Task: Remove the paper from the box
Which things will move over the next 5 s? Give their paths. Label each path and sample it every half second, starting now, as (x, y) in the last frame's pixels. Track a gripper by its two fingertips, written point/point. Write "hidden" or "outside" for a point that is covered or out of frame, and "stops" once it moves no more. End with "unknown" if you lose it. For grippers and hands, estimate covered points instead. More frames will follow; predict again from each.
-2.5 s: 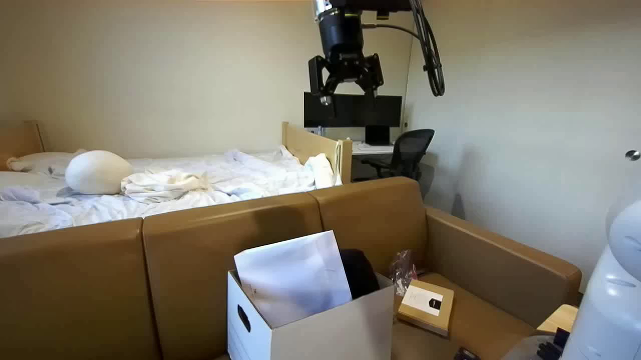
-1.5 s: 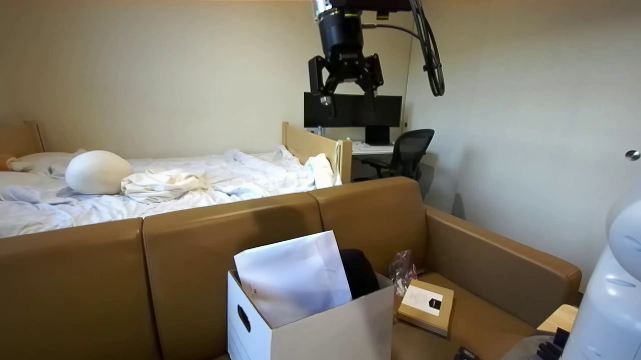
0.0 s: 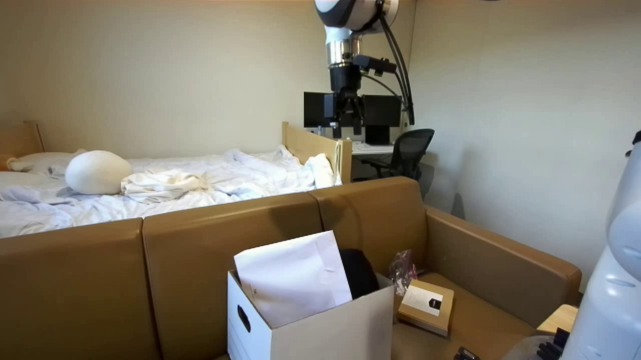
gripper: (358, 135)/(339, 138) (355, 143)/(336, 147) (353, 151)/(337, 155) (341, 176)/(335, 179) (324, 195)/(326, 196) (295, 210)/(291, 218) (303, 224)/(296, 236) (303, 228)/(296, 238) (307, 234)/(301, 242) (310, 233)/(305, 241) (310, 240)/(307, 247)

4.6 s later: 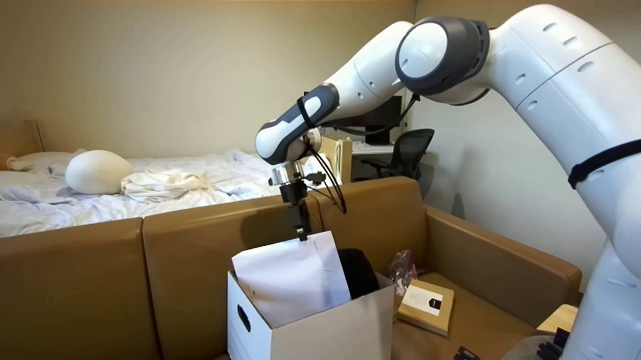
white printed paper: (293, 280) (293, 280) (295, 278) (299, 277) (300, 268) (300, 257) (308, 242) (328, 218) (347, 194) (394, 174) (433, 164)
gripper: (310, 232)/(305, 240) (311, 244)/(308, 251) (308, 252)/(306, 257) (316, 253)/(316, 253) (316, 250)/(316, 251) (306, 234)/(305, 235) (313, 214)/(312, 214) (328, 188)/(328, 189) (352, 165)/(351, 165) (398, 146)/(397, 146) (439, 135)/(438, 135)

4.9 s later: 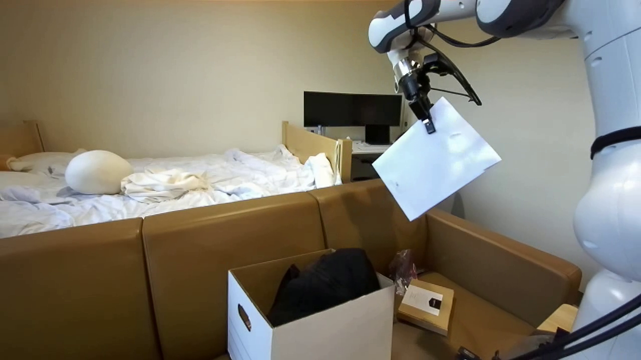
white printed paper: (434, 160) (431, 176) (439, 186) (447, 189) (463, 199) (478, 210) (487, 218) (490, 222) (493, 227) (497, 234) (499, 237)
gripper: (434, 134)/(433, 133) (431, 152)/(430, 152) (442, 162)/(441, 163) (442, 162)/(441, 163) (462, 181)/(461, 181) (474, 191)/(473, 192) (476, 188)/(475, 189) (488, 184)/(487, 184) (487, 197)/(486, 198) (489, 207)/(488, 207) (490, 209)/(489, 210)

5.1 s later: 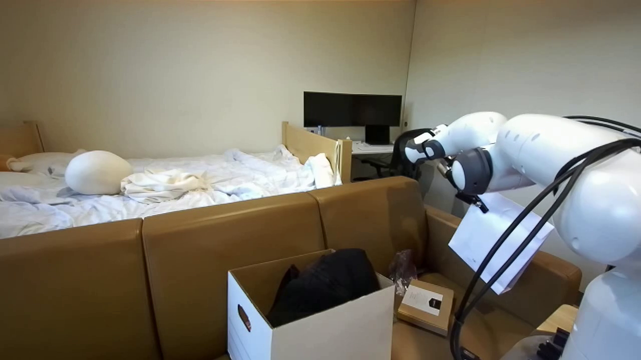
white printed paper: (499, 238) (504, 249) (492, 257) (478, 260) (466, 260) (463, 260) (435, 247) (416, 235) (399, 223) (395, 224) (396, 238)
gripper: (489, 211)/(488, 211) (494, 221)/(493, 221) (488, 231)/(487, 231) (479, 234)/(478, 234) (470, 234)/(469, 233) (465, 232)/(464, 232) (448, 218)/(446, 217) (417, 193)/(416, 193) (410, 197)/(409, 197) (409, 205)/(408, 204) (409, 207)/(408, 207)

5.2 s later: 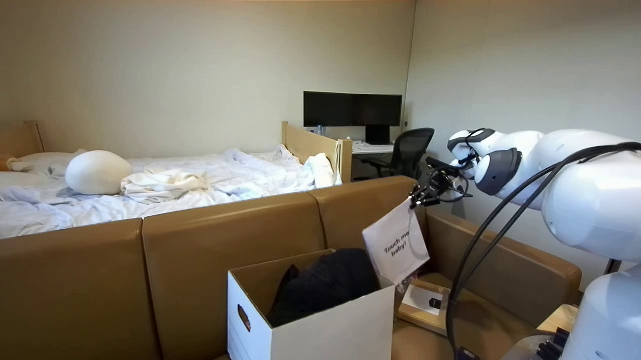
gripper: (410, 208)/(406, 206) (415, 209)/(403, 202) (423, 205)/(406, 195) (446, 190)/(424, 185) (457, 189)/(434, 190) (464, 189)/(442, 194) (458, 181)/(437, 183) (452, 175)/(430, 175) (454, 174)/(431, 174) (460, 176)/(439, 175) (461, 176)/(440, 175)

